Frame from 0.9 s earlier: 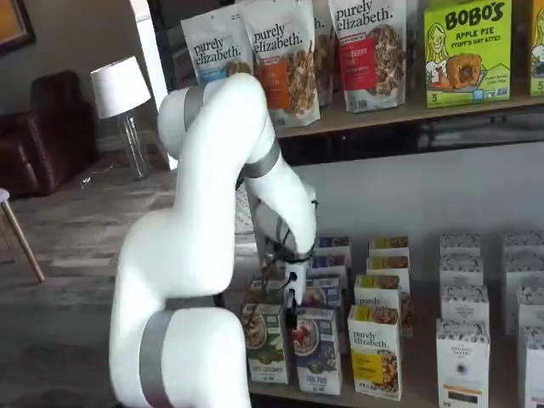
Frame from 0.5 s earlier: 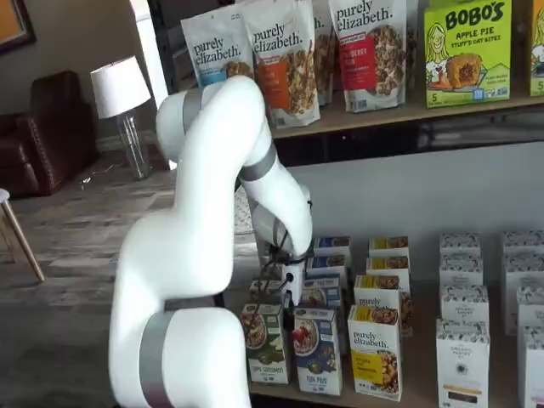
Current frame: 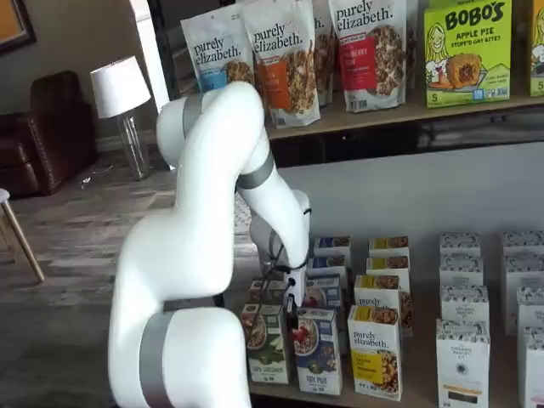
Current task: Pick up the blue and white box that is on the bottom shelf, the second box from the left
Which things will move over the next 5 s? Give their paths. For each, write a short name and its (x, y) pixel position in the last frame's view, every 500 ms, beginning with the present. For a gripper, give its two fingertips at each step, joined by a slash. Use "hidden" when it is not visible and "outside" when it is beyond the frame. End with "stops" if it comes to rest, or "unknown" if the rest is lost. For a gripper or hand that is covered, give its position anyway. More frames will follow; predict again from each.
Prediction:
gripper: (293, 325)/(299, 297) (300, 324)/(306, 296) (307, 328)/(311, 300) (308, 333)/(313, 306) (306, 336)/(311, 311) (307, 335)/(312, 310) (307, 334)/(312, 312) (309, 333)/(312, 315) (309, 332)/(312, 318) (308, 334)/(311, 321) (304, 339)/(307, 325)

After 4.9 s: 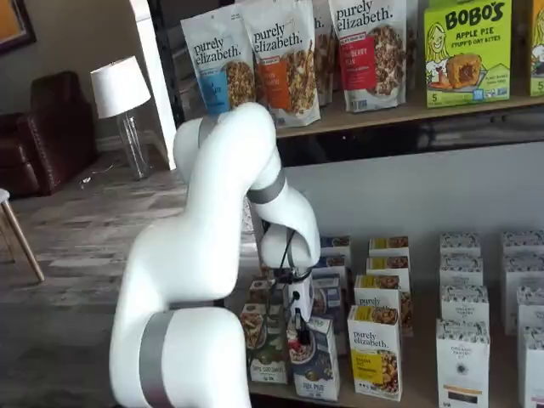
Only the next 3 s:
blue and white Flax Plus box: (314, 359) (309, 365) (301, 377) (292, 362) (283, 347) (275, 323) (268, 292)
gripper: (305, 338)/(308, 324) (301, 344)/(305, 330) (292, 352)/(296, 337) (283, 350)/(287, 334) (273, 331)/(277, 316) (264, 298)/(270, 283) (254, 265)/(260, 251)

